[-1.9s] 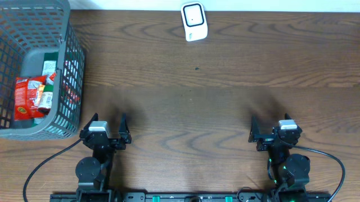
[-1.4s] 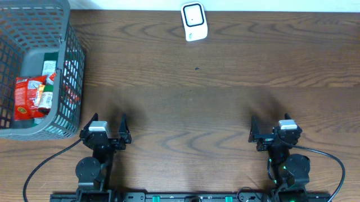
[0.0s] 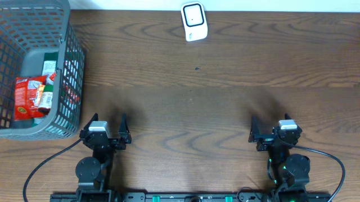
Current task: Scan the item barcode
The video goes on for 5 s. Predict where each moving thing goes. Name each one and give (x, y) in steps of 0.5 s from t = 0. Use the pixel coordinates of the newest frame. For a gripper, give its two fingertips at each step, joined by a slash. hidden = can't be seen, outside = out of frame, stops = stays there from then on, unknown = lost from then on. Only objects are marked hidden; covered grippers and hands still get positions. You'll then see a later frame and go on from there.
robot's left gripper: (98, 115)/(123, 115) (98, 115)/(123, 115) (98, 115)/(123, 115) (98, 115)/(123, 115) (98, 115)/(123, 115) (98, 115)/(123, 115) (98, 115)/(123, 115) (98, 115)/(123, 115) (98, 115)/(123, 115) (100, 117)/(125, 116) (97, 91)/(125, 91)

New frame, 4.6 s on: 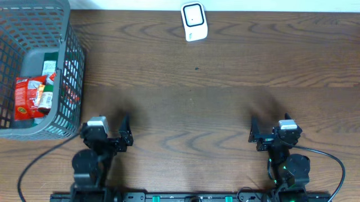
robot's left gripper: (102, 117)/(126, 116) (94, 85)/(123, 85) (84, 46)/(116, 47) (58, 37)/(91, 30) outside/(17, 25) (13, 80)/(38, 64) (32, 95)/(55, 81) (42, 104)/(65, 93) (43, 107)/(66, 96) (47, 107)/(63, 99) (31, 92)/(49, 83)

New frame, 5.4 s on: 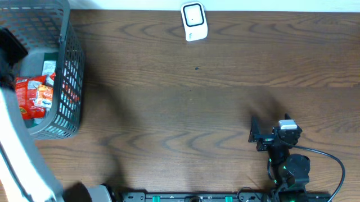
green-lidded jar: hidden (89, 33) (194, 80) (199, 94) stops
robot's left gripper: outside/(10, 40) (87, 40)/(112, 37) (183, 75)/(200, 80) (192, 91)/(208, 96) (190, 90)/(211, 97) (178, 63)/(203, 69) (83, 37)/(118, 31) (13, 59)/(48, 40) outside/(21, 55) (5, 85)/(29, 65) (8, 89)/(33, 69)

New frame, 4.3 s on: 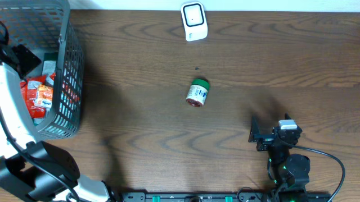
small orange packet: (44, 96) (44, 96) (44, 96) (44, 96) (44, 96) (44, 96) (44, 96) (42, 93) (39, 91) (64, 72) (88, 53)
robot's left gripper: (3, 83)/(27, 64) (6, 87)/(30, 67) (8, 88)/(33, 68) (9, 93)/(30, 71) (22, 104)/(42, 83) (26, 107)/(46, 85) (28, 106)/(47, 85) (38, 104)/(49, 94) (33, 94)/(39, 89) outside/(6, 59) (83, 58)/(90, 56)

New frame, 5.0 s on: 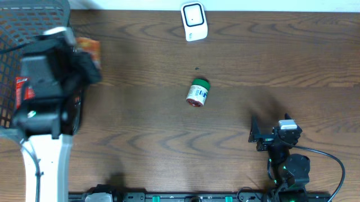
small orange packet: (88, 53) (130, 71) (151, 79) (150, 75) (155, 74) hidden hidden hidden (175, 79) stops
robot's left gripper: (83, 58)/(90, 56) (143, 74)/(150, 74) (148, 84)/(155, 83) (141, 75)/(146, 73) (162, 67)/(167, 67) (171, 62)/(176, 63) (170, 76)/(175, 77) (167, 78)/(184, 83) (160, 59)/(184, 65) (40, 21)/(76, 10) (13, 79)/(31, 59)

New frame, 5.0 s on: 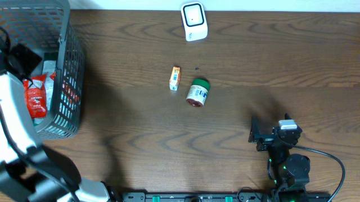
slim red sachet: (64, 88) (64, 88) (64, 88) (43, 78) (63, 52) (132, 62) (90, 62) hidden hidden hidden hidden
gray plastic basket: (36, 69) (36, 69) (36, 69) (36, 69) (40, 70) (85, 71) (55, 74) stops
red snack bag: (31, 98) (31, 98) (31, 98) (31, 98) (38, 98) (79, 102) (85, 99) (85, 100) (85, 100) (85, 101) (85, 103)
green and white pouch: (48, 87) (48, 87) (48, 87) (48, 87) (51, 88) (88, 97) (87, 98) (87, 98) (87, 98) (87, 98) hidden
robot's left gripper: (13, 79)/(31, 59) (47, 91)/(56, 81) (63, 90)/(65, 88) (36, 70)/(37, 68) (77, 49)/(78, 48) (131, 57)/(133, 56) (89, 47)/(91, 47) (106, 32)/(108, 31) (153, 50)/(172, 51) (114, 63)/(132, 61) (107, 69)/(124, 68)

